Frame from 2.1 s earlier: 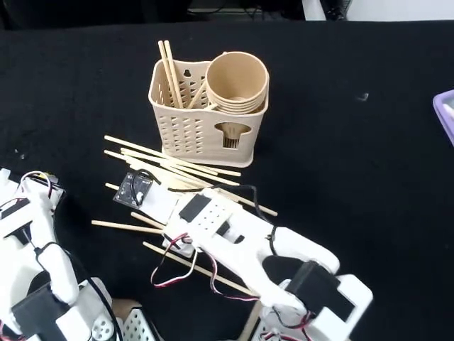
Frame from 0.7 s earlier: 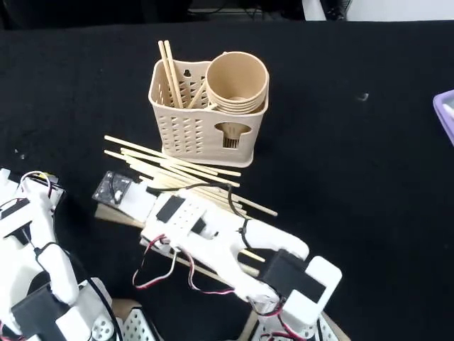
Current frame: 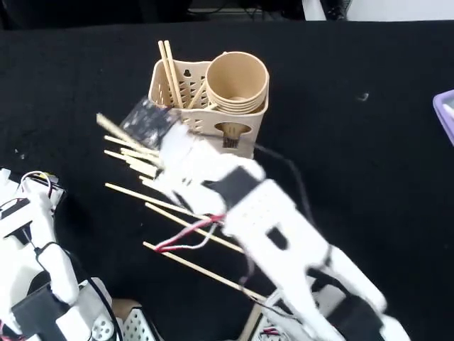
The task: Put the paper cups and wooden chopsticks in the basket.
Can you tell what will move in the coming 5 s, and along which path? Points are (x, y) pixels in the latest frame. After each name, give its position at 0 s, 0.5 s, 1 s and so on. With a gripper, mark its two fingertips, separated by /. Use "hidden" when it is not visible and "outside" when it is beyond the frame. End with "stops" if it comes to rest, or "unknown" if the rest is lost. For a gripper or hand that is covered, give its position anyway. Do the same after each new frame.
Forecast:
wooden chopstick: (157, 161) (144, 58) (162, 28) (167, 76) (169, 94) stops
wooden chopstick: (177, 174) (148, 67) (165, 34) (170, 76) (172, 93) stops
wooden chopstick: (205, 232) (205, 232) (205, 232) (205, 232) (205, 232) (204, 241) (200, 261) (198, 265) (197, 265) (199, 268) (196, 236)
right gripper: (167, 170)/(172, 167) (144, 60)/(151, 55) (151, 14)/(160, 10) (166, 53)/(185, 43) (186, 194)/(203, 178) (195, 262)/(210, 240) (200, 266)/(206, 256) (197, 266)/(202, 259) (195, 267)/(200, 259) (192, 266)/(196, 259) (193, 238)/(197, 232)

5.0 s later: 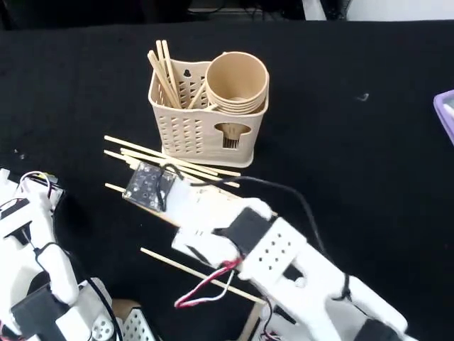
wooden chopstick: (196, 236) (206, 271) (204, 270) (201, 269) (203, 268) (213, 244) (215, 242) (216, 242) (216, 242) (208, 229) (189, 198)
wooden chopstick: (204, 276) (204, 277) (203, 277) (202, 277) (203, 273) (212, 248) (209, 252) (208, 254) (208, 254) (201, 240) (184, 205)
right gripper: (193, 238)/(197, 232) (198, 267)/(204, 259) (192, 273)/(199, 259) (186, 278)/(195, 259) (190, 267)/(194, 261) (196, 237)/(200, 232) (186, 116)/(190, 113) (194, 170)/(203, 160) (201, 245)/(214, 229) (195, 239)/(207, 223) (181, 205)/(190, 194)

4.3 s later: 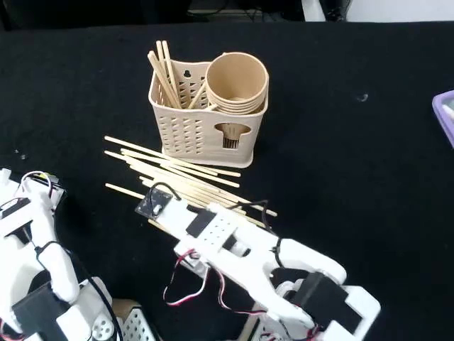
wooden chopstick: (216, 242) (197, 210) (178, 179) (182, 86) (184, 53) (172, 95) stops
wooden chopstick: (208, 254) (191, 219) (174, 184) (179, 88) (181, 56) (167, 98) stops
wooden chopstick: (162, 171) (162, 171) (162, 171) (162, 171) (162, 171) (162, 171) (162, 171) (162, 169) (159, 187) stops
wooden chopstick: (184, 184) (184, 184) (184, 184) (184, 184) (184, 184) (184, 184) (184, 184) (184, 185) (179, 194) stops
wooden chopstick: (188, 190) (188, 190) (188, 190) (188, 190) (188, 190) (188, 190) (188, 190) (188, 191) (184, 198) stops
wooden chopstick: (201, 207) (201, 207) (201, 207) (201, 207) (201, 207) (201, 207) (201, 207) (201, 207) (197, 214) stops
wooden chopstick: (198, 202) (198, 202) (198, 202) (198, 202) (198, 202) (198, 202) (198, 202) (198, 202) (194, 209) stops
wooden chopstick: (182, 178) (182, 178) (182, 178) (182, 178) (182, 178) (182, 178) (182, 178) (182, 178) (177, 188) stops
right gripper: (201, 252)/(214, 234) (187, 218)/(197, 206) (172, 184)/(179, 177) (176, 89)/(187, 82) (174, 51)/(195, 40) (187, 92)/(214, 79) (177, 190)/(199, 178) (183, 203)/(201, 187) (185, 210)/(196, 200) (179, 217)/(190, 202) (175, 226)/(187, 210)

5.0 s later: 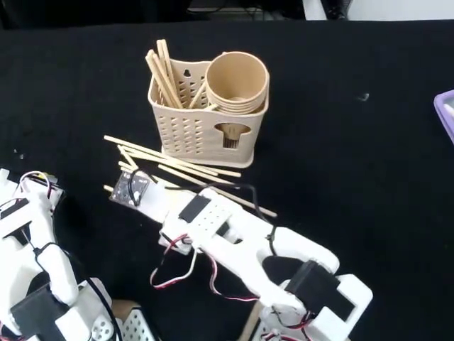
wooden chopstick: (159, 189) (162, 195) (164, 201) (167, 207) (166, 210) (166, 215) stops
wooden chopstick: (179, 195) (179, 195) (179, 196) (179, 196) (179, 198) (171, 215) (169, 225) (169, 231) (169, 234) stops
wooden chopstick: (183, 200) (183, 200) (183, 201) (183, 201) (181, 204) (171, 211) (168, 218) (168, 225) (168, 229) (167, 227) (166, 225)
wooden chopstick: (196, 217) (196, 217) (196, 217) (196, 217) (195, 217) (192, 222) (191, 229) (190, 235) (189, 239) stops
wooden chopstick: (194, 212) (194, 212) (194, 212) (194, 212) (193, 213) (192, 218) (192, 222) (193, 226) stops
wooden chopstick: (210, 212) (210, 212) (210, 213) (210, 213) (209, 216) (208, 222) (208, 226) (207, 229) stops
right gripper: (175, 226)/(187, 210) (179, 223)/(191, 208) (184, 220)/(194, 206) (189, 217)/(198, 204) (181, 218)/(189, 207) (181, 221)/(187, 211) (183, 224)/(188, 214) stops

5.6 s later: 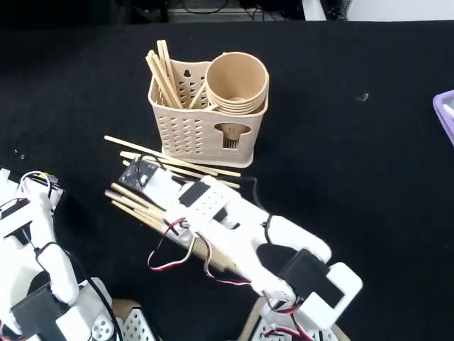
wooden chopstick: (170, 215) (168, 218) (168, 218) (168, 218) (168, 218) (170, 218) (173, 216) (170, 219) (165, 216) (154, 196) (173, 84)
wooden chopstick: (166, 217) (163, 212) (175, 214) (176, 213) (174, 214) (170, 216) (166, 217) (172, 220) (171, 217) (161, 198) (176, 89)
wooden chopstick: (166, 226) (174, 238) stops
wooden chopstick: (188, 242) (187, 251) stops
right gripper: (183, 225)/(188, 217) (184, 226)/(189, 219) (183, 227)/(192, 214) (182, 228)/(192, 213) (181, 228)/(190, 214) (183, 227)/(190, 216) (184, 227)/(190, 218) (185, 228)/(190, 221) (185, 227)/(189, 221) (177, 212)/(181, 206) (177, 108)/(186, 104)

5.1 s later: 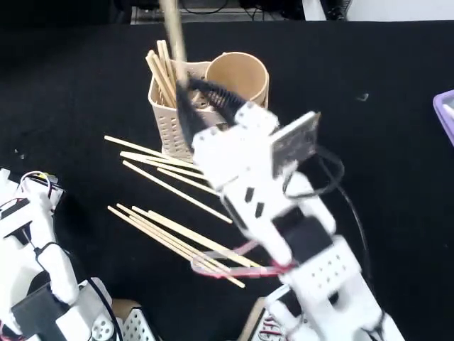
wooden chopstick: (178, 57) (162, 46) (174, 91) (176, 90) (176, 90) (176, 90) (176, 90) (176, 90) (176, 90) (176, 90) (180, 93)
wooden chopstick: (181, 63) (164, 50) (176, 90) (178, 89) (178, 89) (178, 89) (178, 89) (178, 89) (178, 89) (178, 89) (182, 92)
wooden chopstick: (161, 155) (161, 155) (161, 155) (161, 155) (161, 155) (161, 155) (162, 156) (162, 197) (157, 212) stops
wooden chopstick: (181, 163) (181, 163) (181, 163) (181, 163) (181, 163) (181, 163) (181, 163) (179, 176) stops
wooden chopstick: (180, 169) (180, 169) (180, 169) (180, 169) (180, 169) (180, 169) (180, 169) (177, 181) (177, 187) (177, 185) (178, 190)
wooden chopstick: (216, 193) (216, 193) (216, 193) (216, 193) (216, 193) (216, 193) (216, 193) (212, 200) (211, 204) stops
wooden chopstick: (177, 192) (177, 192) (177, 192) (177, 192) (177, 192) (177, 192) (177, 192) (173, 203) (172, 205) stops
right gripper: (177, 82)/(188, 79) (159, 53)/(168, 49) (167, 58)/(192, 46) (204, 179)/(228, 165) (196, 185)/(221, 173) (239, 164)/(269, 159) stops
left gripper: (51, 178)/(44, 176) (51, 178)/(44, 176) (51, 178)/(44, 176) (51, 178)/(44, 176) (48, 172)/(41, 170) (94, 114)/(84, 114) (118, 134)/(109, 134) (130, 170)/(118, 169) (128, 177)/(116, 175) (128, 186)/(118, 184) (133, 200)/(121, 195)

